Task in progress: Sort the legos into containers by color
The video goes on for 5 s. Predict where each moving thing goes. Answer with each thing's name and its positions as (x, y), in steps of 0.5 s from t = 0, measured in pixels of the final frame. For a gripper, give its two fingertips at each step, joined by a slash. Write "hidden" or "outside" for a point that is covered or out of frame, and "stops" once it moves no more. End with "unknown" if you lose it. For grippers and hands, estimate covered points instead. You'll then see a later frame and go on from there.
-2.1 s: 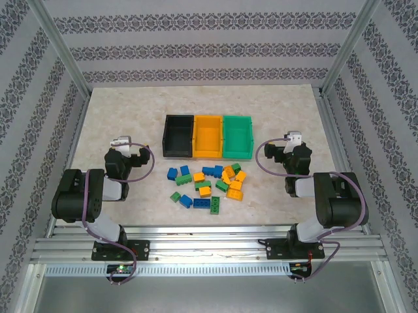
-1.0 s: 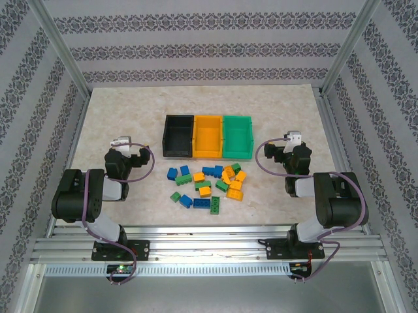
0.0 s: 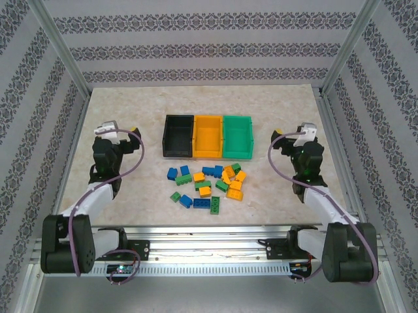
small blue brick: (172, 173) (172, 173) (172, 173) (171, 175) hidden hidden (185, 135) stops
robot's left gripper: (110, 132)/(133, 129) (132, 148)/(150, 142) (162, 171)/(176, 169) (164, 173)/(176, 173) (163, 162)/(170, 163) (169, 135)/(180, 137) (165, 133)/(178, 136) (169, 140)/(181, 142) (168, 143)/(181, 145) stops
robot's right gripper: (278, 130)/(301, 133) (255, 139)/(274, 143) (243, 150)/(263, 150) (243, 149)/(264, 149) (243, 149)/(264, 149) (241, 151)/(262, 150) (238, 165)/(257, 166) (237, 177)/(253, 179) (235, 174)/(248, 176) (240, 177)/(246, 178) (249, 135)/(255, 137)

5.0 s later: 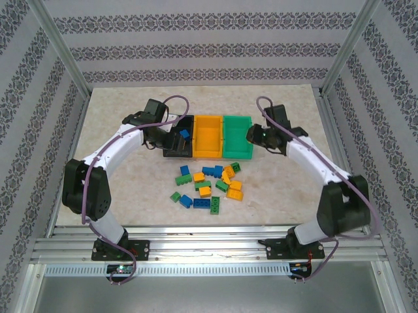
narrow green brick: (222, 186) (222, 186) (222, 186) (222, 186) (220, 188) (219, 191) (219, 193) (220, 193) hidden (208, 137) (203, 134)
robot's right gripper: (250, 136)/(255, 138) (238, 131)/(249, 134) (215, 175)/(225, 171) (215, 188)/(224, 183) (215, 188)/(224, 181) (214, 192)/(223, 186) (214, 193)/(225, 188) (216, 193)/(224, 189) (213, 170)/(218, 168) (204, 131)/(214, 129) (225, 158)/(236, 156)

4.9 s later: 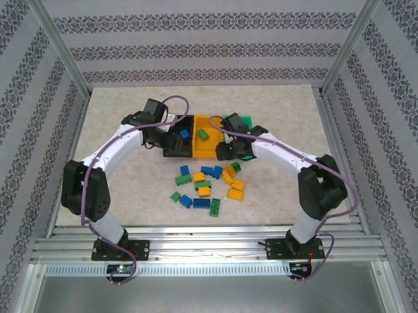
small green brick: (236, 168) (236, 168) hidden hidden hidden hidden (207, 143) stops
robot's left gripper: (164, 141)/(177, 145) (164, 142)/(177, 145) (164, 143)/(177, 146) (164, 143)/(177, 146) (163, 142)/(176, 145) (160, 142)/(174, 146) (159, 142)/(172, 146) (166, 144)/(178, 148) (177, 168)/(189, 169) (178, 168)/(190, 166) (181, 169)/(187, 168)
robot's right gripper: (221, 154)/(231, 152) (231, 162)/(242, 163) (232, 163)/(243, 164) (233, 166)/(239, 166) (240, 156)/(246, 157) (208, 129)/(215, 129) (209, 142)/(220, 141) (215, 167)/(226, 165) (227, 160)/(238, 159) stops

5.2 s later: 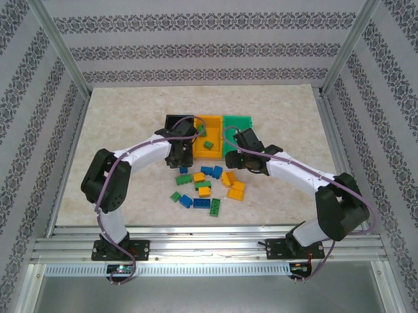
small blue brick: (184, 169) (181, 158) (178, 147) (176, 137) stops
small yellow brick: (238, 186) (238, 186) (238, 186) (238, 186) hidden hidden hidden hidden (233, 137) stops
robot's left gripper: (180, 165)/(186, 164) (172, 133)/(180, 133) (169, 134)/(183, 133) (164, 139)/(176, 135) (164, 141)/(175, 137) (162, 144)/(174, 139) (162, 147)/(173, 143) (160, 149)/(171, 145) stops
robot's right gripper: (230, 159)/(242, 159) (232, 158)/(244, 157) (235, 164)/(247, 164) (238, 181)/(249, 181) (232, 187)/(245, 187) (235, 185)/(243, 186) (246, 157)/(254, 159) (230, 123)/(239, 125) (230, 134)/(242, 135) (227, 176)/(239, 174) (221, 181)/(233, 178)

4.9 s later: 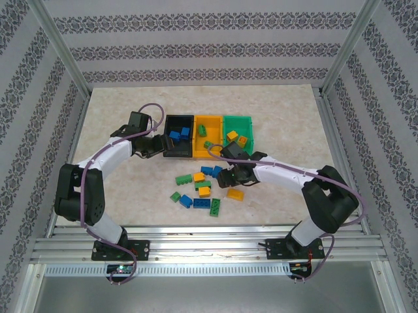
robot's right gripper: (222, 182)/(234, 179) (218, 181)/(228, 178) (223, 178)/(228, 177) (224, 168)/(228, 167) (230, 155)/(235, 155) (225, 170)/(238, 170) (239, 175)/(253, 175) (237, 180)/(251, 179) (231, 171)/(244, 170) (234, 170)/(241, 169) (231, 134)/(242, 135)

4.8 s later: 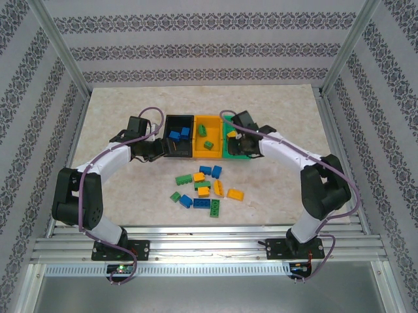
narrow yellow brick: (218, 188) (218, 188) (218, 188) (219, 188) (222, 179) hidden (233, 131) (235, 137) stops
robot's left gripper: (164, 154)/(173, 149) (164, 154)/(174, 149) (165, 154)/(174, 149) (166, 159)/(175, 154) (167, 157)/(176, 152) (168, 159)/(176, 155) (170, 159)/(178, 156) (185, 166)/(195, 167) (176, 165)/(187, 169) (179, 175)/(190, 179) (181, 179)/(186, 182)
robot's right gripper: (233, 149)/(239, 149) (226, 142)/(238, 141) (215, 181)/(227, 178) (212, 188)/(223, 185) (216, 185)/(222, 184) (232, 140)/(238, 141) (230, 125)/(239, 126) (233, 131)/(244, 132) (239, 143)/(251, 144) stops

